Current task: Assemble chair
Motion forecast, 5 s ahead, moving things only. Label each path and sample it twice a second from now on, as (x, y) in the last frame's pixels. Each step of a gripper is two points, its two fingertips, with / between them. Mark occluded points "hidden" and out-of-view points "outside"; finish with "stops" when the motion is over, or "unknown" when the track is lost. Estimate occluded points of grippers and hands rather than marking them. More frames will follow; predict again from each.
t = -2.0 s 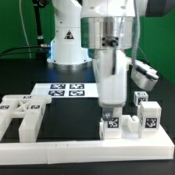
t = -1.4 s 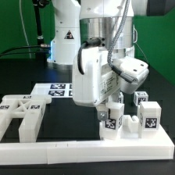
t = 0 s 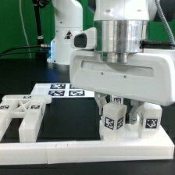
robot gripper: (104, 117)/(131, 124) (107, 118)/(125, 126) (110, 119)/(119, 128) (113, 115)/(116, 126) (114, 99)/(119, 113) (113, 97)/(126, 110) (100, 96)/(125, 104) (87, 95)/(124, 98) (84, 99)/(124, 100) (78, 115)/(121, 115) (81, 129)/(122, 129)

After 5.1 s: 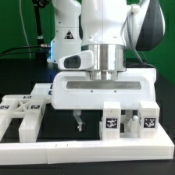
white chair leg: (111, 122) (111, 122) (110, 122) (108, 119) (96, 108) (81, 105) (73, 107) (74, 119) (73, 122) (71, 121) (69, 122)
white chair leg: (148, 121) (148, 121) (148, 121) (145, 119) (133, 108) (118, 103) (109, 104) (107, 117) (106, 120) (104, 120) (101, 122)
white chair seat: (129, 132) (128, 132) (128, 132) (126, 129) (113, 118) (99, 104) (90, 98) (89, 104) (87, 105) (86, 104) (86, 103)
robot gripper: (82, 131)/(122, 132) (91, 133)/(113, 133) (96, 133)/(108, 133) (94, 130)/(106, 130) (83, 116)/(95, 115) (72, 102)/(83, 101) (64, 95)/(75, 95) (64, 99)/(74, 99) (62, 100)/(73, 100) (61, 98)/(72, 99) (55, 98)/(76, 99)

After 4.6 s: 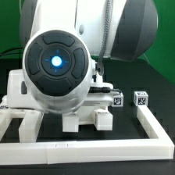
white chair leg: (71, 121) (69, 122) (66, 122) stops
white chair leg: (104, 120) (100, 123) (97, 126) stops
robot gripper: (61, 98)/(72, 98) (54, 98)/(78, 99) (46, 98)/(83, 100) (41, 98)/(79, 98) (30, 97)/(69, 94) (21, 96)/(62, 93) (12, 96)/(54, 92) (5, 99)/(47, 95) (9, 111)/(46, 109) (12, 118)/(49, 116) (18, 121)/(41, 120)

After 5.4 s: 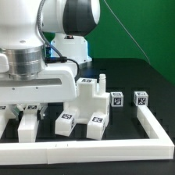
white chair back: (18, 115) (13, 98) (35, 65) (51, 53) (67, 56) (82, 60) (86, 64) (87, 65) (91, 66) (89, 66) (88, 66)
robot gripper: (21, 121)/(39, 120) (15, 103)/(34, 102) (39, 67)/(57, 68) (56, 56)/(74, 57) (73, 59)/(90, 60) (89, 62)/(106, 64) (93, 66)/(110, 67) (94, 67)/(112, 68) (98, 68)/(116, 68) (96, 68)/(114, 68) (95, 68)/(113, 68)

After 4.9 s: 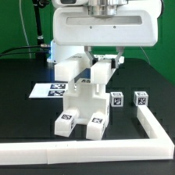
white chair leg: (66, 123) (66, 123) (65, 122) (62, 123) (59, 125) (56, 127) (54, 128) stops
white chair leg: (96, 126) (96, 126) (95, 125) (93, 126) (90, 128) (88, 130) stops
white chair seat: (86, 103) (86, 103) (85, 102) (83, 103) (79, 105) (76, 106) (74, 107) stops
white chair back: (89, 66) (88, 66) (85, 69) (82, 74) (79, 79) (75, 85) (74, 87) stops
robot gripper: (95, 68)/(113, 68) (95, 67)/(112, 68) (92, 71)/(110, 72) (89, 75)/(111, 76) (85, 79)/(114, 81) (82, 83)/(116, 85) (83, 76)/(121, 78) (89, 62)/(127, 63) (93, 61)/(132, 62) (107, 60)/(144, 61) (123, 58)/(158, 60)

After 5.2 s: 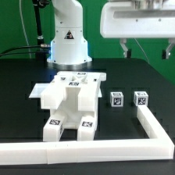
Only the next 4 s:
white cube nut: (141, 99) (141, 99) (141, 99) (141, 99) (143, 99) (145, 99) (142, 82) (140, 65) (137, 53)
robot gripper: (129, 58)/(164, 59) (132, 72)/(165, 74) (130, 84)/(162, 87) (130, 97)/(161, 100) (133, 97)/(157, 100) (136, 98)/(153, 100) (134, 82)/(151, 83) (132, 65)/(148, 66) (129, 54)/(146, 54)

